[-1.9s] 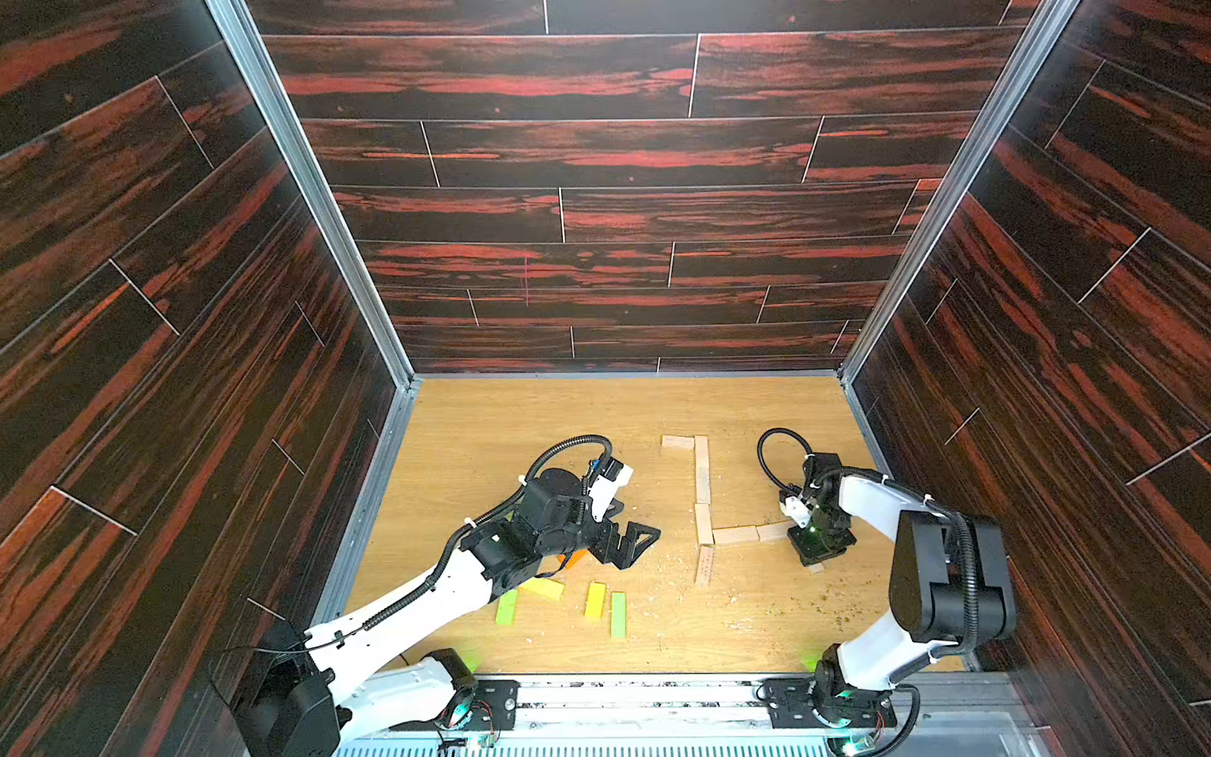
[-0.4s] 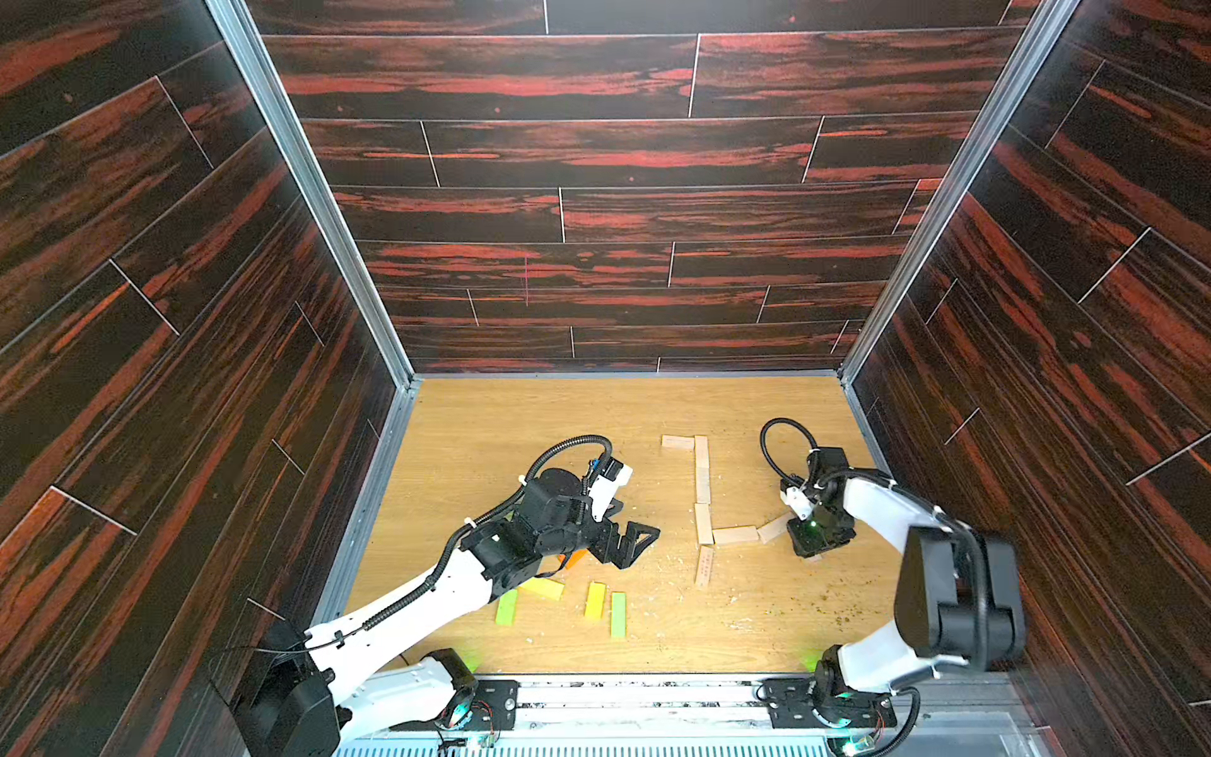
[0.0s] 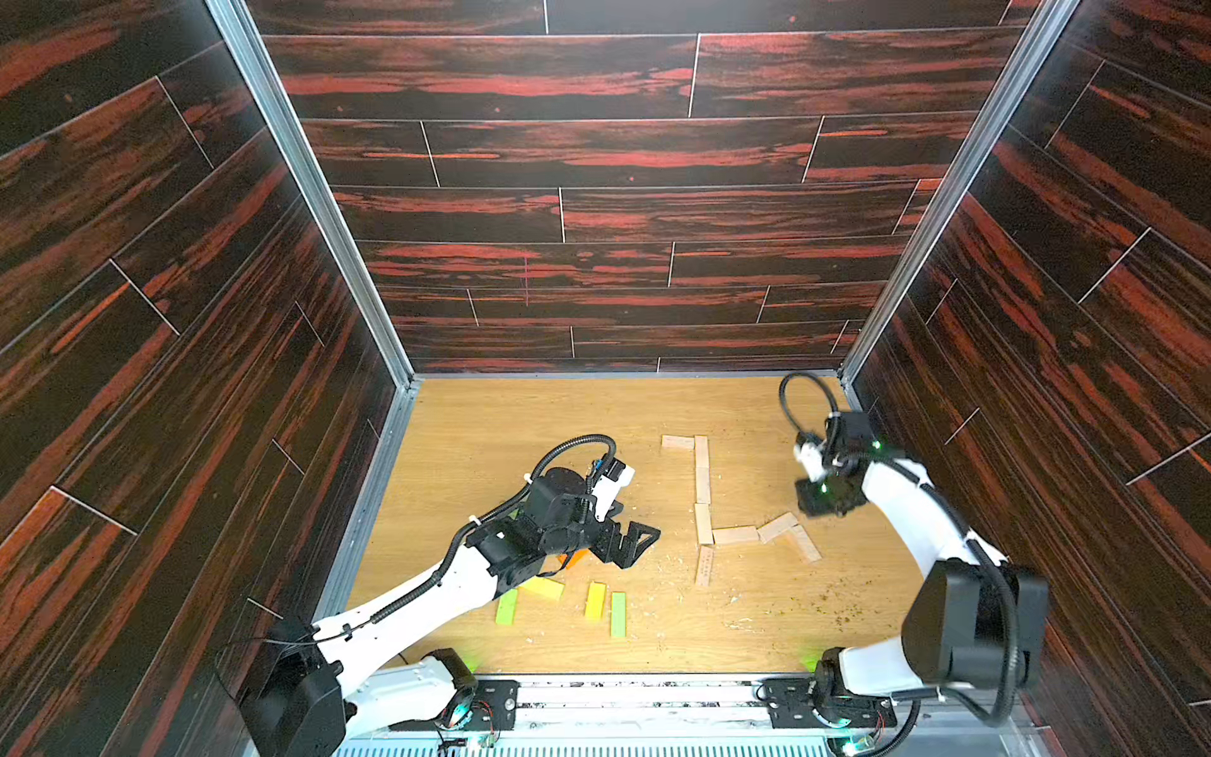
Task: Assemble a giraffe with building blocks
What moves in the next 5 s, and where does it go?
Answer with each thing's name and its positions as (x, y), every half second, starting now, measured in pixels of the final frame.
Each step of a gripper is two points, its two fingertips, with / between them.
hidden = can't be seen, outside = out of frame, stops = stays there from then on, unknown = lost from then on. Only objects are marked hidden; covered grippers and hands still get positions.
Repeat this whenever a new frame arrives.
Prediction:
robot's left gripper: (623, 507)/(658, 534) (627, 502)/(663, 526) (621, 506)/(659, 528) (619, 507)/(658, 528) (619, 508)/(657, 529) (618, 507)/(657, 528) (550, 490)/(597, 490) (493, 519)/(538, 498) (510, 545)/(548, 527) (490, 507)/(531, 486) (486, 517)/(529, 503)
robot's right gripper: (802, 505)/(819, 502) (788, 483)/(799, 484) (780, 497)/(791, 499) (783, 507)/(794, 509) (784, 510)/(796, 512) (786, 482)/(807, 485) (727, 457)/(748, 452) (716, 478)/(732, 473) (654, 535)/(667, 526) (645, 539)/(657, 530) (644, 543)/(655, 534)

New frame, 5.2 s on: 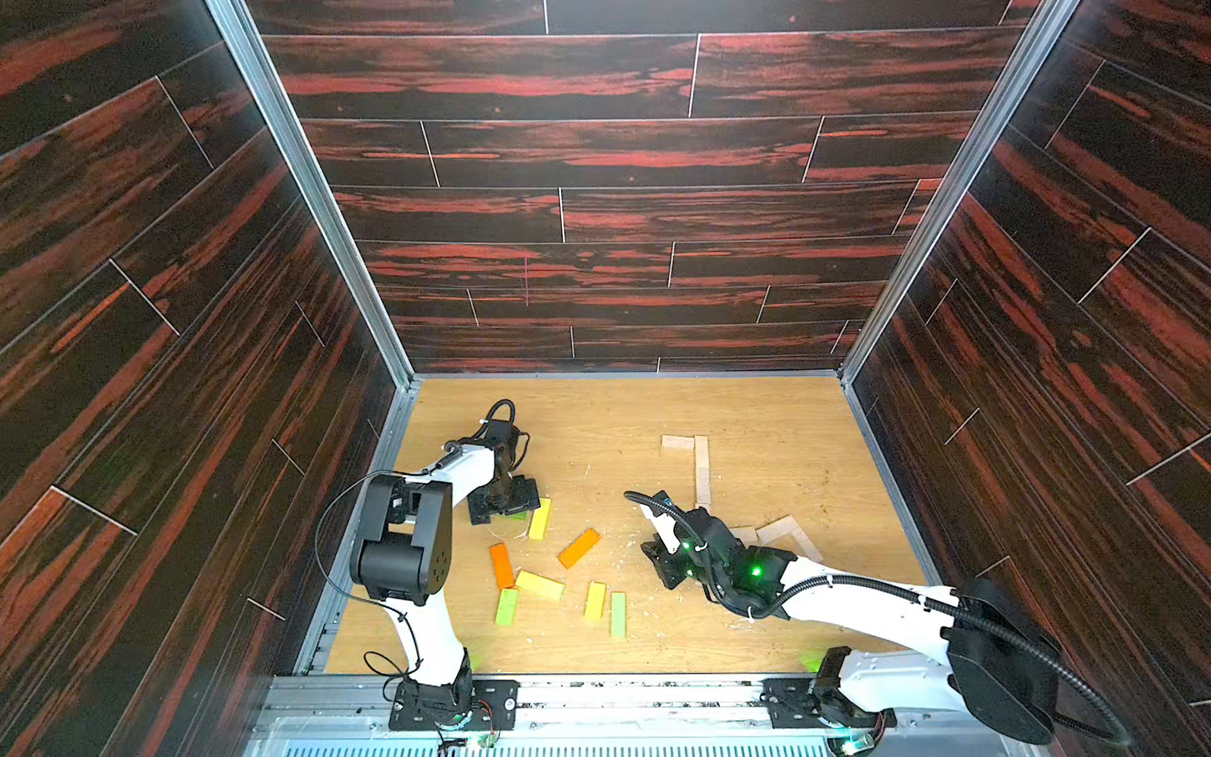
short green block: (515, 511) (514, 512) (513, 513) hidden hidden (557, 444) (551, 443) hidden (551, 443) hidden hidden
narrow yellow block: (539, 519) (539, 519) (539, 519) (539, 519) (539, 519) (539, 519) (539, 519) (539, 519) (541, 516) (549, 502) (557, 487)
robot's left gripper: (492, 520)/(533, 509) (498, 518)/(533, 511) (499, 516)/(529, 512) (538, 427)/(567, 422) (559, 441)/(586, 438) (543, 449)/(569, 443) (538, 447)/(578, 439) (513, 492)/(559, 486) (524, 527)/(561, 523) (528, 533)/(550, 532) (546, 509)/(559, 510)
robot's right gripper: (643, 545)/(655, 536) (642, 547)/(653, 539) (643, 546)/(653, 538) (679, 503)/(687, 501) (703, 502)/(704, 502) (674, 512)/(694, 508) (665, 518)/(686, 514) (624, 536)/(644, 525) (624, 517)/(643, 504) stops

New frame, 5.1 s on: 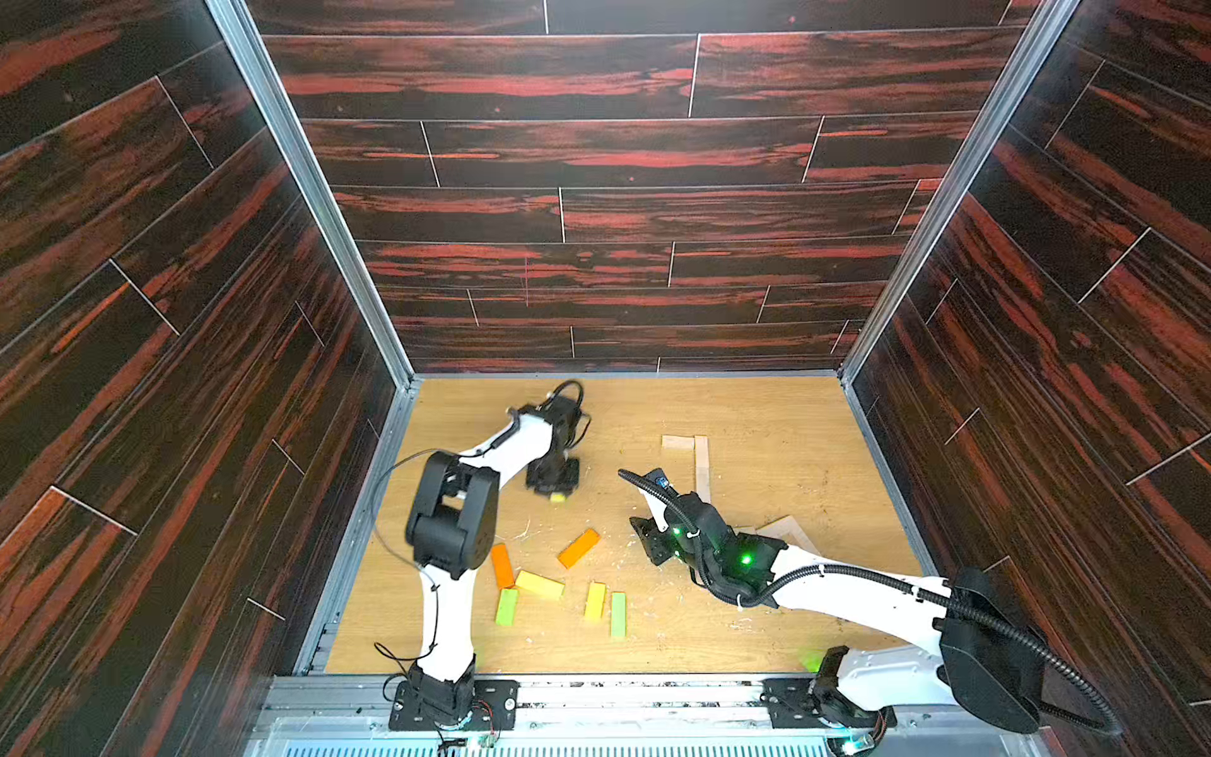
narrow yellow block: (558, 484) (576, 459) stops
robot's left gripper: (553, 496)/(567, 496) (574, 468)/(586, 468) (559, 472)/(589, 475) (566, 472)/(582, 473) (566, 464)/(579, 464) (563, 466)/(581, 466) (566, 466)/(579, 466) (566, 466)/(579, 466) (565, 466)/(578, 466) (560, 467)/(580, 468) (553, 459)/(587, 460)

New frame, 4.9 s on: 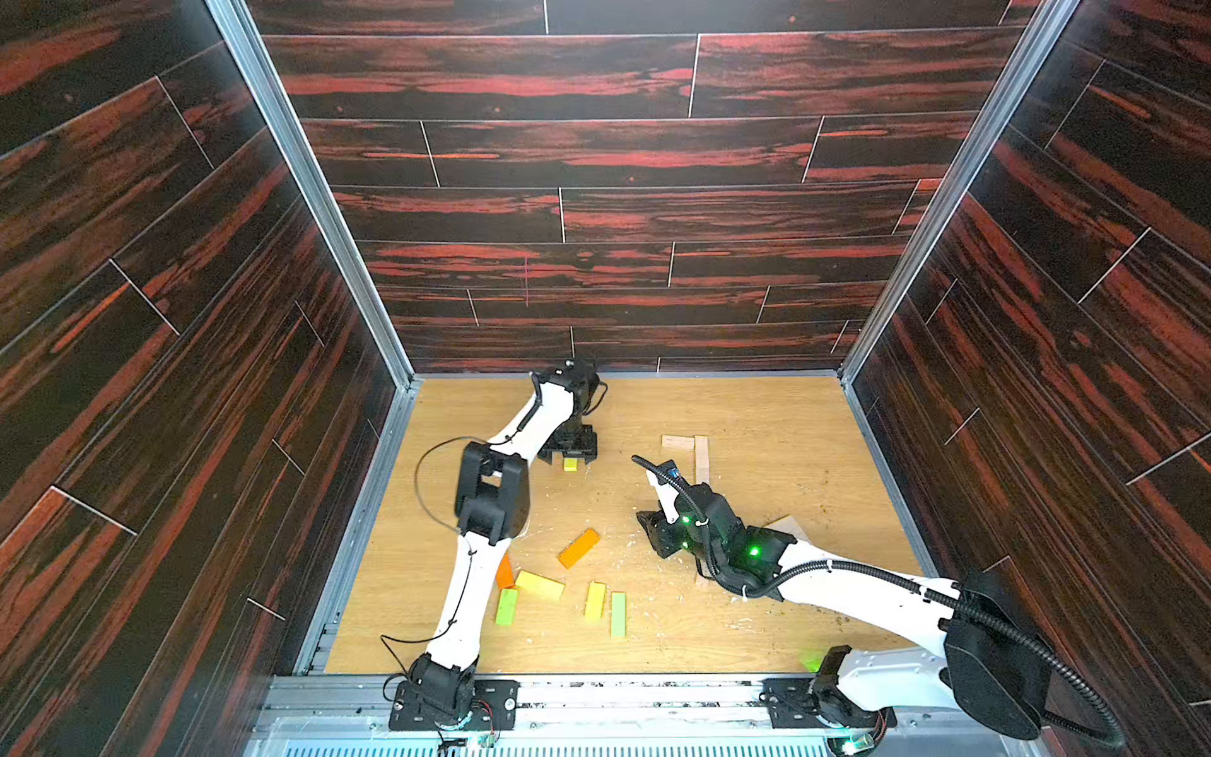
orange block: (579, 547) (579, 547) (577, 548) (575, 548) (577, 534) (573, 523) (570, 520) (570, 519) (568, 500) stops
robot's left gripper: (554, 462)/(587, 463) (545, 529)/(581, 536) (560, 546)/(593, 553) (567, 558)/(588, 564) (569, 542)/(583, 545) (570, 533)/(584, 534) (559, 522)/(586, 522) (561, 526)/(583, 526) (564, 506)/(577, 506) stops

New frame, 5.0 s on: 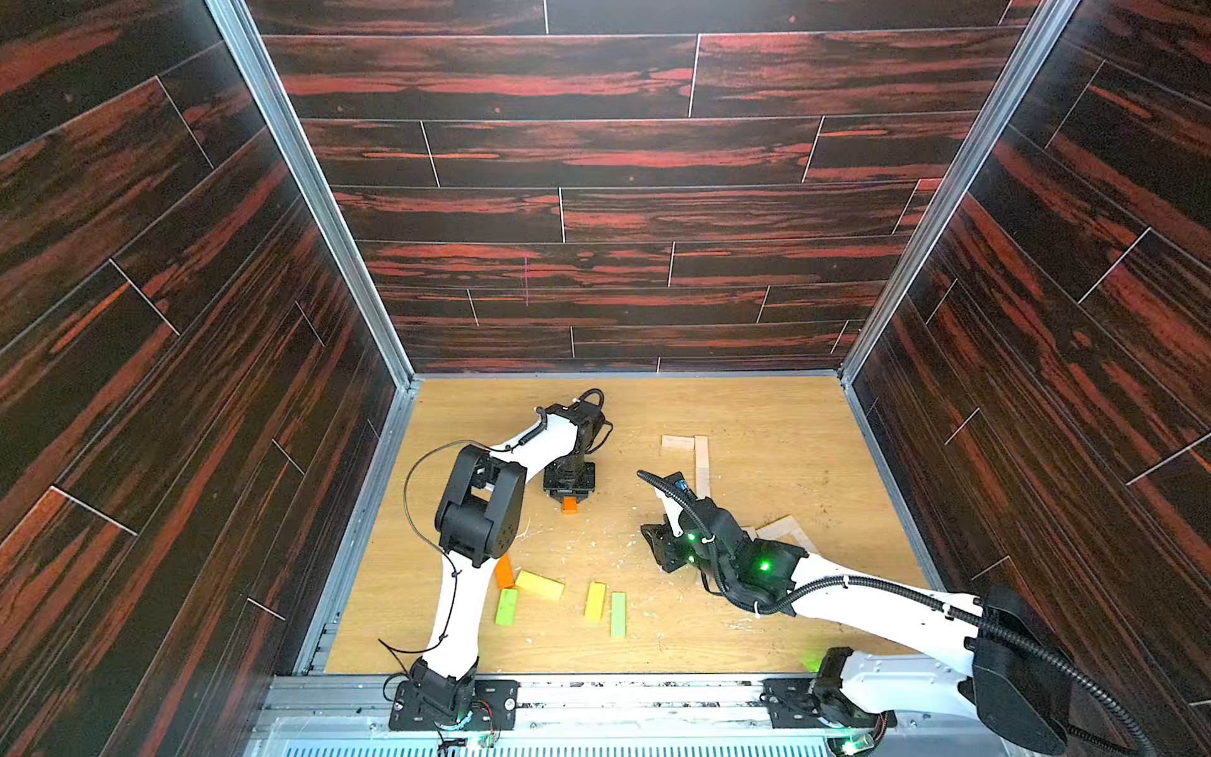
orange block: (501, 566) (501, 566) (501, 566) (501, 566) (501, 566) (501, 566) (501, 566) (501, 566) (504, 567) (525, 545) (557, 529)
robot's left gripper: (564, 500)/(577, 501) (562, 496)/(576, 497) (560, 494)/(578, 495) (563, 492)/(577, 493) (562, 491)/(579, 491) (558, 489)/(584, 490) (515, 473)/(554, 471) (478, 565)/(520, 553) (493, 579)/(524, 568) (505, 572)/(519, 567) (566, 538)/(581, 537)

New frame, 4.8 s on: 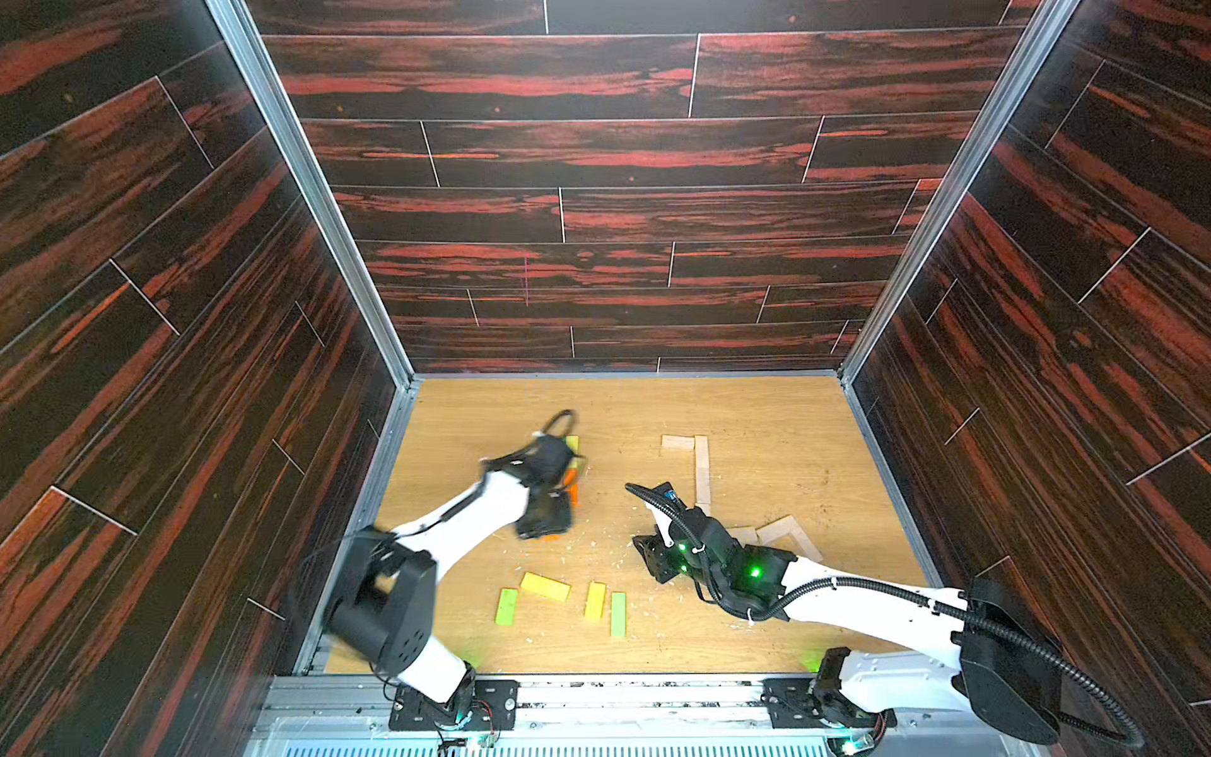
orange block: (547, 520) (569, 539) (568, 537) (566, 531) stops
robot's left gripper: (546, 529)/(561, 527) (564, 550)/(580, 550) (565, 543)/(581, 544) (561, 535)/(575, 535) (562, 532)/(577, 532) (563, 529)/(578, 530) (562, 528)/(579, 529) (558, 527)/(581, 528) (549, 502)/(585, 502) (472, 491)/(515, 480) (445, 521)/(486, 501)
robot's right gripper: (635, 538)/(655, 527) (641, 539)/(661, 529) (641, 540)/(661, 529) (642, 539)/(662, 529) (643, 540)/(663, 529) (643, 540)/(664, 529) (643, 540)/(664, 529) (643, 540)/(664, 529) (643, 539)/(664, 528) (626, 542)/(646, 529) (571, 601)/(585, 579)

